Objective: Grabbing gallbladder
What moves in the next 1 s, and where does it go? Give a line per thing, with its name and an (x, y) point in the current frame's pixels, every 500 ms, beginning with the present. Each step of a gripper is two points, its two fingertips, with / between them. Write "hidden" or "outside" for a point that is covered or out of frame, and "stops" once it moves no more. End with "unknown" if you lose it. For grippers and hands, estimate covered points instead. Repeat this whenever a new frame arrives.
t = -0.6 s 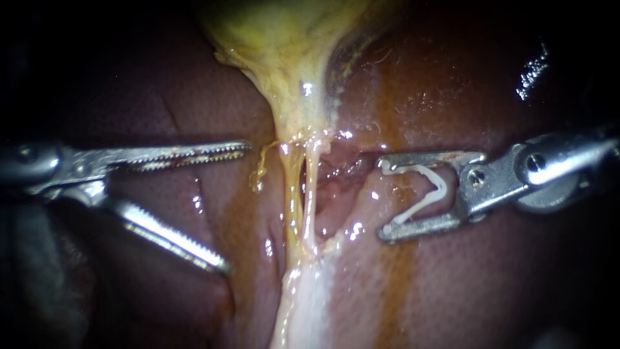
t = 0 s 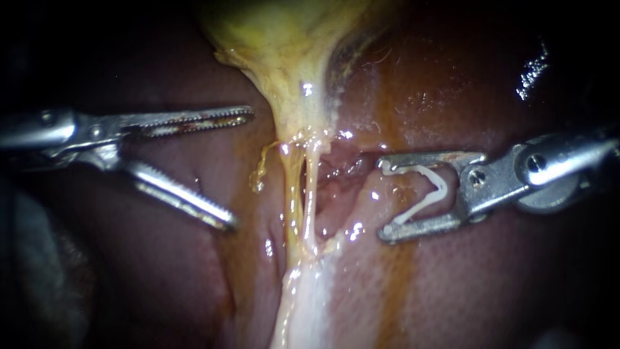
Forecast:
left gripper: (252, 113)/(236, 225) (280, 105)/(266, 198) (290, 138)/(287, 163)

